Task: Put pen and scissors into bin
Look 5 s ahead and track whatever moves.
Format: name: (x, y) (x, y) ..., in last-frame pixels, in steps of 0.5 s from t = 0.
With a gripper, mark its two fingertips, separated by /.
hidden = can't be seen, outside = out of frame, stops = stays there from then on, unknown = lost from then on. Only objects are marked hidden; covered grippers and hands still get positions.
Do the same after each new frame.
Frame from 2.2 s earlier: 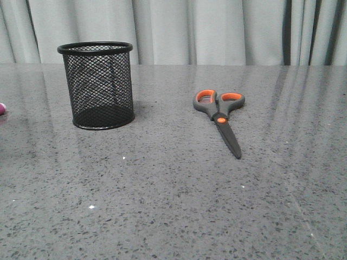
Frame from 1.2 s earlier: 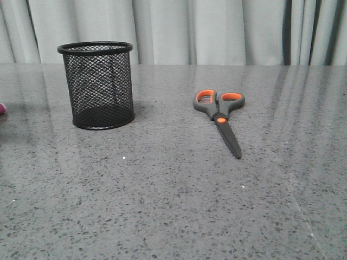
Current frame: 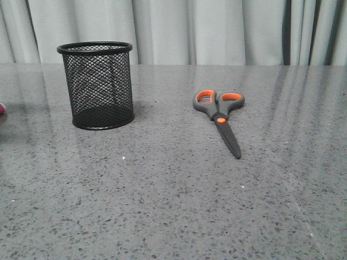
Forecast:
pink pen: (2, 109) hidden hidden hidden hidden (114, 25) (113, 26) (104, 64) (101, 73) stops
robot's left gripper: outside outside outside outside outside (130, 33)/(134, 33) (128, 38)/(133, 38) (127, 41)/(138, 41) outside outside outside

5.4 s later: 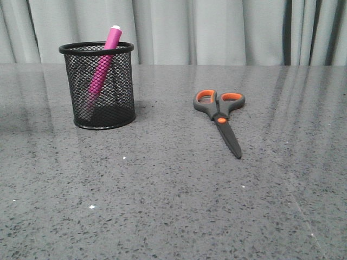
grey and orange scissors: (221, 115) (221, 115) (221, 115) (221, 115) (221, 115) (221, 115) (221, 115) (219, 97) (202, 12) (124, 4) (108, 12)
robot's right gripper: outside outside (292, 22)/(331, 27) (219, 80)/(256, 77) (200, 104)/(235, 102) (199, 111)/(233, 108) (204, 115)/(237, 110) (213, 112)/(228, 110) outside outside outside

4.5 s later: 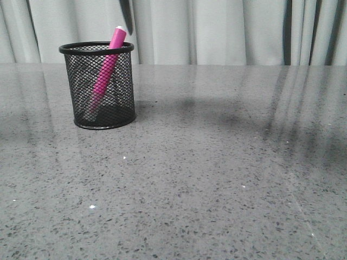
pink pen: (105, 74) (105, 74) (104, 74) (104, 74) (104, 73) (100, 71) stops
grey and orange scissors: (124, 4) (108, 12) (104, 27) (107, 44) (105, 47) (91, 50) (82, 52) stops
robot's right gripper: outside outside outside/(102, 3) (91, 17)/(106, 19) (85, 13)/(109, 17) outside outside outside stops

